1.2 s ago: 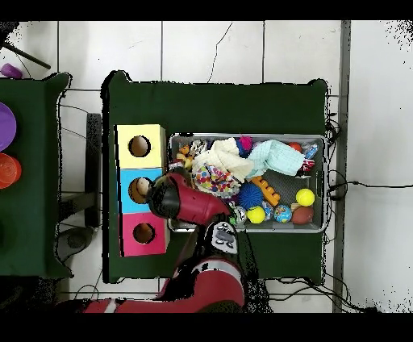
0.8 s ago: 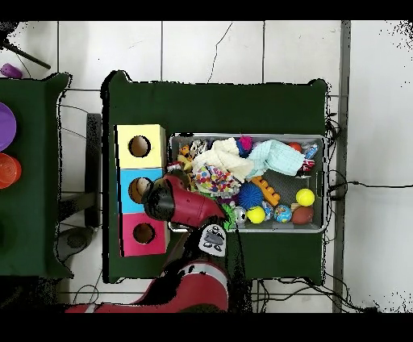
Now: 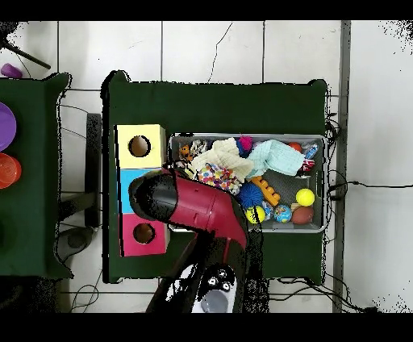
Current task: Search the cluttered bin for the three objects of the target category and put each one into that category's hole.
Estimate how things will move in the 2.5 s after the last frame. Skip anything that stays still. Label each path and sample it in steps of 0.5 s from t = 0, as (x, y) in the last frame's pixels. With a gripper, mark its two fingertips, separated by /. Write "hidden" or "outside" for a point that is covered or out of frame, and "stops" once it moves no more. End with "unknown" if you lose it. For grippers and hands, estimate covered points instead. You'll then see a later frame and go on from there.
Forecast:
yellow plush animal toy: (183, 165) (184, 160) (163, 158) (141, 160) (141, 169) (150, 179)
gripper: (189, 175)/(189, 175) (187, 164)/(187, 164) (161, 163)/(161, 163) (141, 162)/(141, 162) (144, 174)/(144, 174) (154, 189)/(154, 189)

